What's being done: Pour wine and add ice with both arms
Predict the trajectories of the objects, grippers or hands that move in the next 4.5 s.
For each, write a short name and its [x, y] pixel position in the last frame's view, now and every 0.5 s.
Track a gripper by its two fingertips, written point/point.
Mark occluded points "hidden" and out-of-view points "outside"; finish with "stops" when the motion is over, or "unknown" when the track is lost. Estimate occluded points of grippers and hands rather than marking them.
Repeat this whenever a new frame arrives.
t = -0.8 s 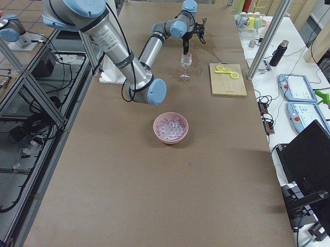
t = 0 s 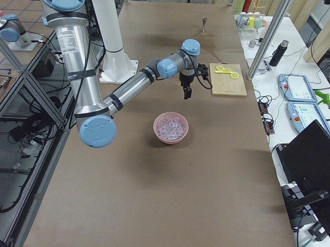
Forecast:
robot's left gripper: [188, 2]/[188, 6] [188, 2]/[188, 6] [186, 2]/[186, 6] [185, 2]/[185, 6] [183, 3]/[183, 6] [182, 0]/[182, 4] stops
robot's right gripper: [183, 88]/[186, 100] [187, 128]/[191, 143] [184, 149]/[188, 166] [181, 153]/[185, 170] stops

